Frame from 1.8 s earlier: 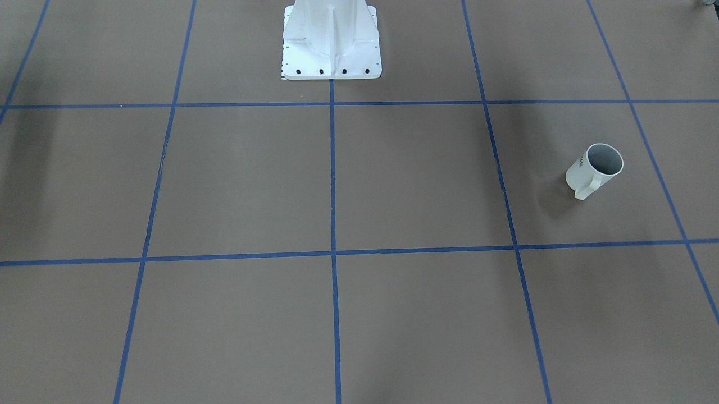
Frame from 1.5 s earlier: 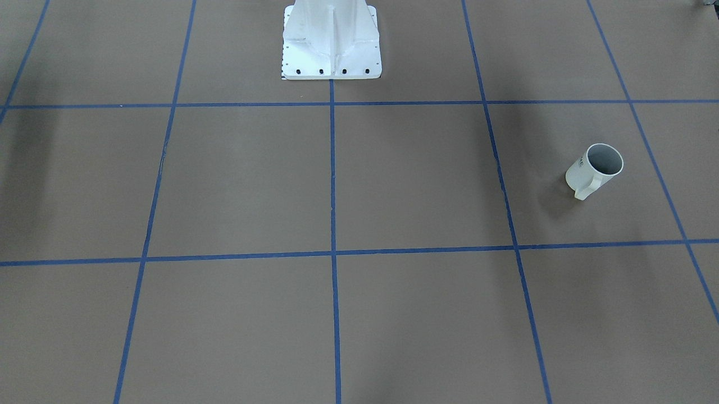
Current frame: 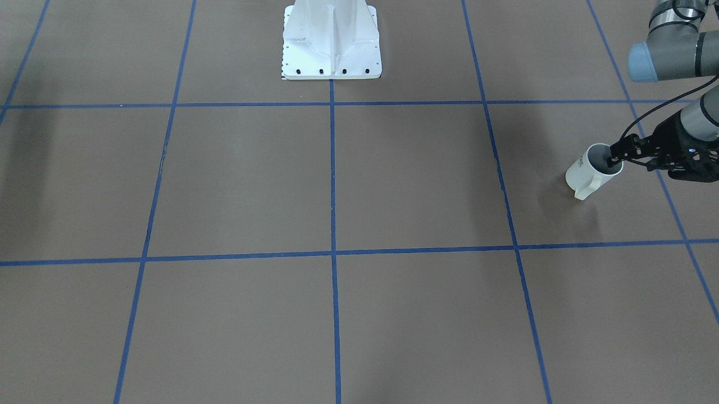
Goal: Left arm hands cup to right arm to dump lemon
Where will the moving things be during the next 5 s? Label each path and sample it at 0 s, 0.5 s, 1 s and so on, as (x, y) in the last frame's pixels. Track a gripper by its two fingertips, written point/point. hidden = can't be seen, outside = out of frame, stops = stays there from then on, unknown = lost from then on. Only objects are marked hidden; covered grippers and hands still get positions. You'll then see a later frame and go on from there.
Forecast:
white mug: (593, 171) (593, 171) (593, 171) (593, 171) (591, 170) (586, 168) (567, 170) (548, 171) (501, 169) (432, 163) (399, 168)
yellow-green lemon: hidden hidden hidden hidden hidden hidden hidden hidden hidden (422, 162) (396, 167)
robot's left gripper: (647, 169)/(610, 165) (638, 170)/(602, 165) (628, 177)/(592, 167) (625, 179)/(593, 166) (618, 178)/(595, 167) (609, 178)/(602, 174) (610, 171)/(608, 171) (588, 167)/(587, 167) (527, 165)/(525, 165) (456, 155)/(455, 155) (409, 153)/(407, 154)
robot's right gripper: outside outside outside outside outside outside outside outside outside (46, 186)/(1, 214) (137, 204)/(92, 230)

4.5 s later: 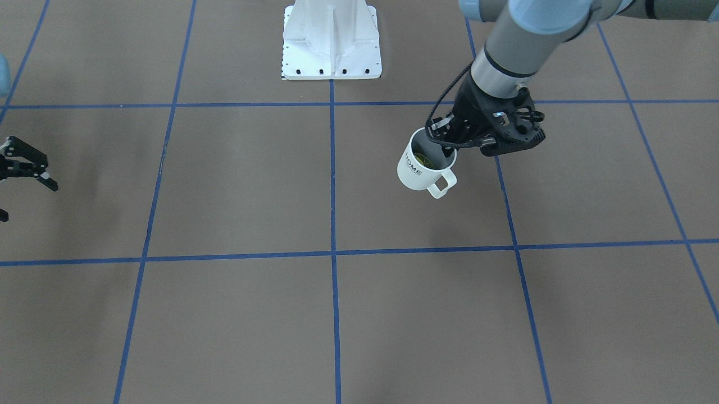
white mug: (426, 163) (397, 168) (368, 174) (341, 179) (323, 181) (309, 180) (305, 173) (301, 167) (297, 162) (294, 156) (293, 149)
yellow-green lemon: (422, 162) (393, 167) (365, 173) (338, 178) (319, 179) (305, 178) (301, 172) (297, 166) (294, 162) (292, 157) (291, 149)
robot's left gripper: (451, 154)/(450, 154) (405, 154)/(404, 155) (376, 163)/(374, 164) (351, 162)/(349, 163) (338, 167)/(337, 168) (326, 161)/(324, 162) (321, 155)/(319, 156) (316, 150)/(315, 151) (313, 146)/(312, 147) (310, 140)/(308, 141) (310, 133)/(308, 134)
robot's right gripper: (53, 188)/(8, 216) (147, 205)/(102, 231) (237, 184)/(196, 208) (290, 157)/(250, 178) (310, 144)/(270, 162) (317, 142)/(275, 160) (312, 146)/(268, 162) stops

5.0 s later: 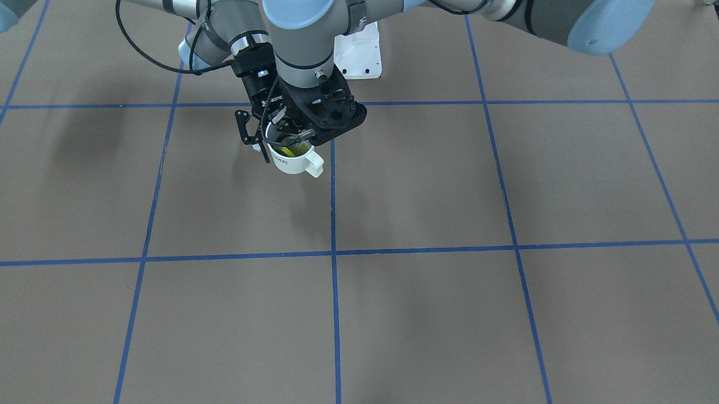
white mug: (293, 149) (292, 146) (290, 143) (276, 145) (263, 147) (246, 150) (177, 165) (107, 180) (47, 184) hidden hidden
yellow-green lemon: (291, 149) (289, 145) (287, 142) (273, 145) (260, 149) (244, 153) (173, 168) (103, 183) (40, 187) hidden hidden
robot's left gripper: (310, 134)/(308, 135) (307, 126)/(305, 127) (306, 125)/(304, 126) (311, 114)/(295, 121) (331, 87)/(283, 103) (343, 94)/(295, 112) (349, 101)/(302, 119) stops
robot's right gripper: (313, 148)/(269, 163) (312, 147)/(268, 162) (312, 147)/(271, 161) (312, 148)/(273, 161) (304, 149)/(264, 163) (229, 178)/(187, 188) (144, 191)/(100, 198) (111, 197)/(71, 206) (58, 192)/(20, 202) outside outside

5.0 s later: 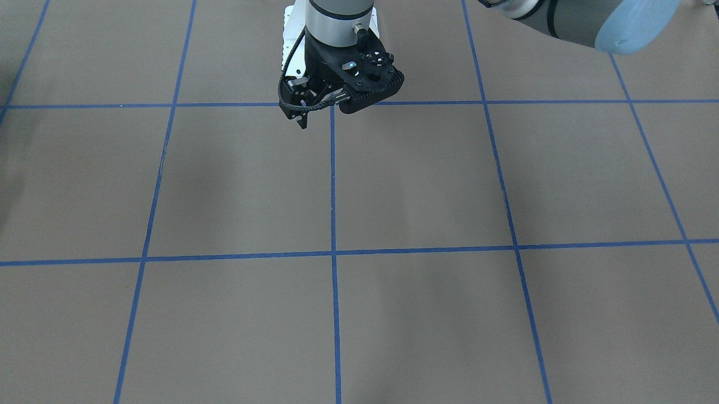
robot's left gripper: (348, 104)/(302, 123) (348, 104)/(302, 124) (348, 106)/(303, 125) (350, 108)/(304, 127) (351, 109)/(305, 129) (352, 110)/(306, 129) (354, 112)/(307, 132) (354, 111)/(307, 130) (362, 110)/(314, 131) (366, 110)/(319, 131) (367, 108)/(320, 130)

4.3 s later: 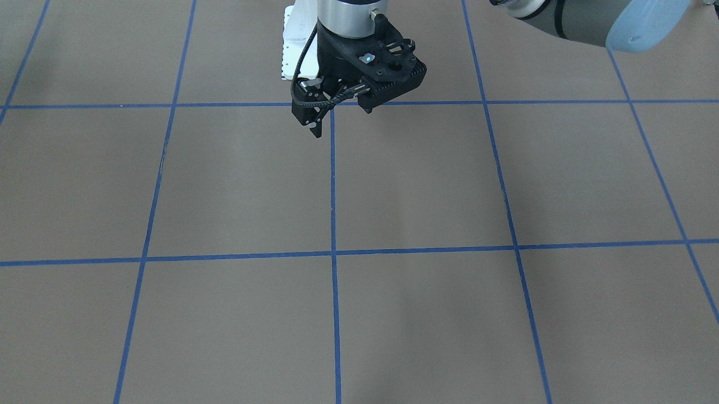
white mug: hidden hidden hidden hidden hidden hidden hidden (97, 302) (147, 277) (207, 247) (258, 208)
robot's left gripper: (365, 110)/(317, 131) (367, 109)/(319, 130) (367, 107)/(319, 128) (367, 106)/(319, 128) (369, 109)/(322, 131) (369, 111)/(322, 133) (371, 117)/(324, 140) (362, 134)/(314, 154) (358, 142)/(308, 161) (333, 157)/(282, 181) (329, 164)/(283, 189)
robot's right gripper: outside outside outside outside outside outside outside (117, 308)/(77, 315) (203, 275)/(158, 285) (257, 242)/(214, 251) (287, 214)/(244, 222)

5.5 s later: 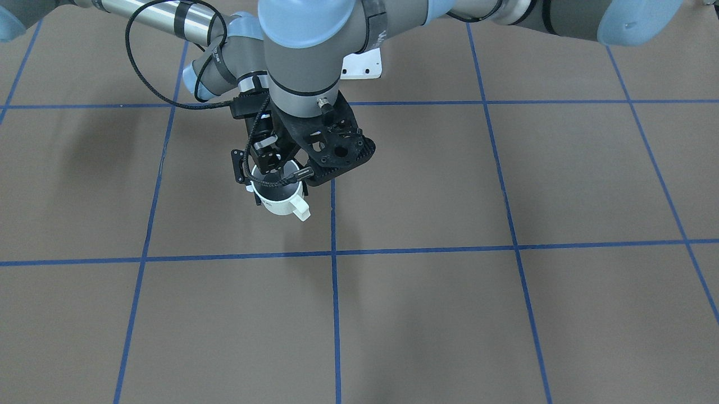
white mug: (281, 189) (283, 184) (285, 180) (286, 177) (286, 176) (285, 175) (285, 174) (285, 172) (283, 168) (293, 166) (309, 166)
robot's left gripper: (323, 152)/(279, 172) (318, 148)/(278, 165) (314, 149)/(280, 163) (314, 149)/(281, 162) (311, 152)/(288, 162) (311, 153)/(292, 162) (305, 154)/(299, 156) (304, 151)/(302, 151) (302, 149)/(300, 150) (301, 141)/(299, 142) (366, 149)/(364, 149)
robot's right gripper: (302, 198)/(259, 207) (308, 189)/(265, 198) (309, 185)/(267, 194) (309, 183)/(266, 193) (308, 183)/(266, 193) (309, 183)/(266, 192) (309, 182)/(266, 192) (309, 180)/(262, 191) (311, 178)/(264, 189) (313, 176)/(267, 187) (304, 185)/(257, 195)

